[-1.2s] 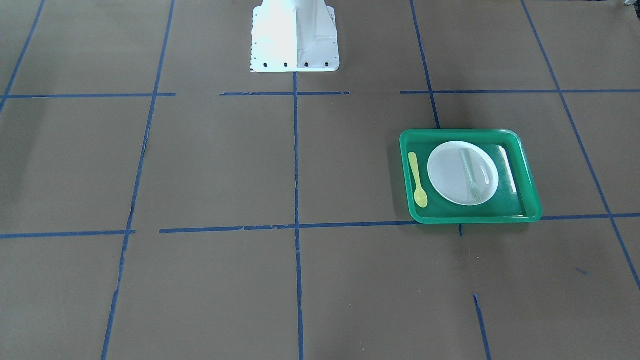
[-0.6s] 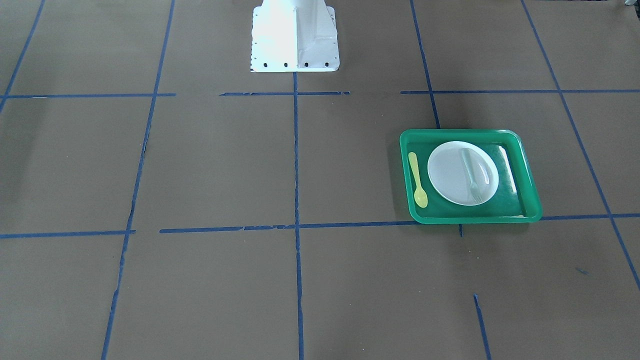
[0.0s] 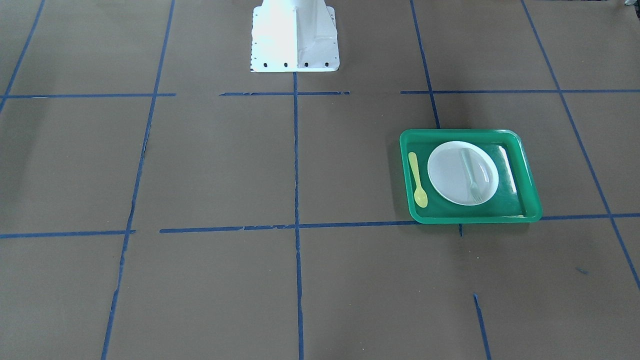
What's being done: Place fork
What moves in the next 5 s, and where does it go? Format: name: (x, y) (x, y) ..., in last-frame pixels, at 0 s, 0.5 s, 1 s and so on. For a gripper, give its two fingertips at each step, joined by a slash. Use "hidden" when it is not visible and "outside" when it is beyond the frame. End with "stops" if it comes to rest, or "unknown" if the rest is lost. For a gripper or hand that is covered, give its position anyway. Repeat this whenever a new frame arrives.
pale green plastic fork: (470, 173) (470, 173) (470, 173) (470, 173) (470, 173) (470, 173) (471, 173) (477, 171) (487, 171) (499, 173) (511, 175)
robot's left gripper: outside (615, 154)/(579, 150) (525, 169)/(492, 166) (494, 172)/(464, 170) (485, 173)/(458, 172) (482, 174)/(459, 173) (476, 174)/(464, 174) (473, 173)/(467, 173) (510, 171)/(504, 171) (523, 173)/(517, 174) (516, 176)/(511, 176)

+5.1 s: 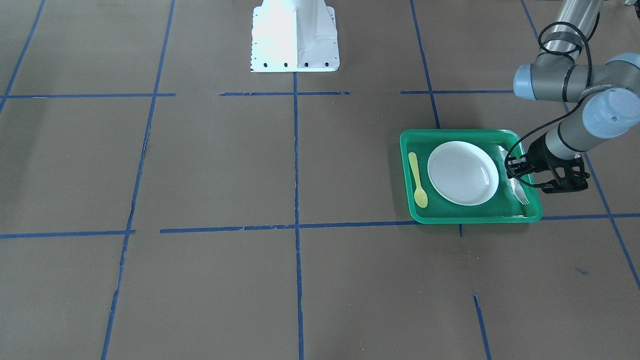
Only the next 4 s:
robot's left gripper: (514, 176)/(509, 176) (510, 177)/(504, 178) (514, 176)/(503, 177) (564, 180)/(546, 180) outside outside outside stops

